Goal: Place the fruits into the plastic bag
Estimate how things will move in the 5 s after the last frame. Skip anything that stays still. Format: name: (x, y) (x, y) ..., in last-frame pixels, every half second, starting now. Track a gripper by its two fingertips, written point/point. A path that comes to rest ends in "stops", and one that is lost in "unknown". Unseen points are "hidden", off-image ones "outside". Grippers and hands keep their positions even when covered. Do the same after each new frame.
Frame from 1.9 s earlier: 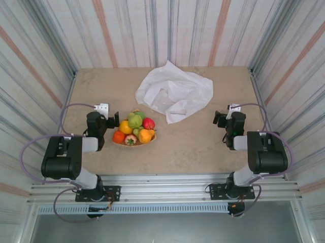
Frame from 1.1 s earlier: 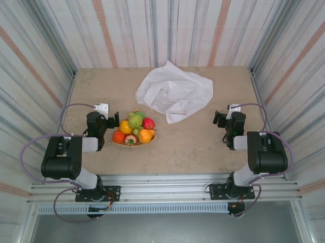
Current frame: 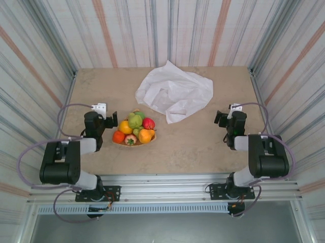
white plastic bag: (174, 93) (174, 93) (174, 93) (174, 93) (179, 95) (186, 99) (194, 103) (198, 107) (198, 113) (195, 118) (193, 119)
robot's left gripper: (99, 111)/(116, 112) (81, 104)/(97, 96) (110, 101)/(126, 96) (115, 104)/(131, 101) (115, 106)/(131, 103) (119, 108)/(136, 106) (158, 101)/(175, 109) (179, 104)/(188, 112) (189, 108)/(189, 109) (184, 104)/(184, 104) (183, 105)/(183, 105)
robot's right gripper: (218, 111)/(235, 114) (227, 88)/(245, 94) (175, 97)/(191, 92) (167, 95)/(178, 92) (168, 88)/(173, 87) (179, 87)/(179, 87) (193, 83)/(193, 83) (197, 88)/(197, 88) (200, 95)/(201, 95) (194, 108)/(204, 105) (188, 110)/(200, 103)

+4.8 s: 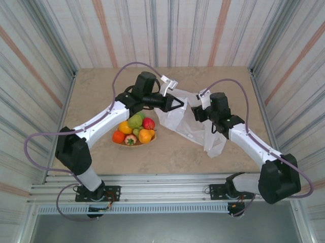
large light green pear: (135, 120) (135, 120) (135, 120) (135, 120) (135, 120) (135, 120) (135, 120) (135, 120) (136, 119) (137, 118) (144, 119)
robot's left gripper: (183, 105)/(183, 105) (181, 104)/(182, 104) (176, 102)/(176, 102) (169, 97)/(170, 97) (152, 97)/(166, 98) (123, 109)/(139, 108) (124, 120)/(140, 118) (128, 122)/(142, 119) (130, 122)/(144, 119) (132, 121)/(142, 119) (137, 115)/(148, 116)
robot's right gripper: (192, 109)/(204, 103) (185, 113)/(198, 105) (194, 102)/(194, 102) (203, 105)/(203, 105) (202, 110)/(202, 110) (200, 110)/(200, 110) stops

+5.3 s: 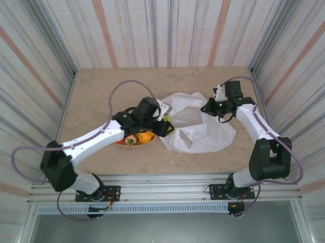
large light green pear: (167, 125) (174, 124) (192, 124) (195, 123) (196, 125) (197, 126) stops
robot's left gripper: (163, 123)/(172, 128) (171, 124)/(180, 129) (187, 121)/(196, 126) (190, 119)/(202, 123) (186, 118)/(199, 124) (172, 123)/(185, 129) (158, 124)/(171, 130) (116, 127)/(131, 125) (109, 139)/(124, 136) (111, 136)/(125, 135) (112, 136)/(125, 135)
robot's right gripper: (201, 110)/(201, 110) (200, 110)/(200, 110) (196, 112)/(196, 112) (197, 112)/(197, 112) (200, 114)/(200, 114) (202, 115)/(203, 115) stops

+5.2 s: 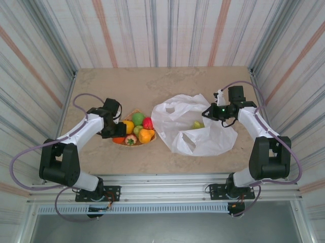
red-orange tangerine: (118, 137) (118, 137) (117, 135) (136, 127) (175, 130) (186, 121) (191, 118) stops
robot's left gripper: (112, 136)/(125, 135) (113, 136)/(124, 136) (112, 135)/(122, 134) (135, 124)/(145, 125) (173, 127)/(181, 129) (180, 119)/(189, 120) (186, 114)/(198, 115) (175, 113)/(189, 116) (150, 110)/(165, 114) (150, 110)/(162, 113) (155, 112)/(161, 113)

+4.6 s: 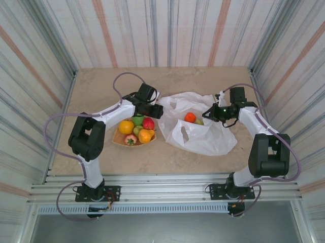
large light green pear: (198, 124) (199, 124) (199, 125) (201, 127) hidden hidden hidden hidden hidden (192, 134) (192, 134)
red-orange tangerine: (190, 118) (190, 118) (192, 119) (203, 121) stops
robot's left gripper: (151, 111)/(162, 113) (157, 113)/(162, 114) (167, 110)/(168, 110) (173, 111)/(173, 111) (160, 120)/(165, 120) (124, 118)/(137, 117) (114, 126)/(129, 124) (118, 124)/(133, 123) (119, 127)/(133, 126) stops
robot's right gripper: (203, 115)/(203, 115) (203, 115)/(203, 115) (207, 113)/(207, 113) (212, 112)/(212, 112) (207, 108)/(207, 109) stops

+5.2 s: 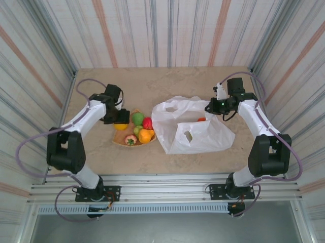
yellow-orange citrus fruit: (121, 123) (154, 123) (170, 131) (177, 125) (182, 123) (184, 121) (184, 120) (183, 119) (181, 119) stops
robot's left gripper: (114, 122)/(128, 122) (148, 120)/(160, 123) (165, 128)/(177, 131) (170, 121)/(183, 122) (177, 122)/(189, 123) (178, 119)/(192, 121) (171, 117)/(185, 118) (156, 118)/(169, 121) (125, 116)/(139, 116) (126, 118)/(142, 117) (130, 117)/(143, 116)

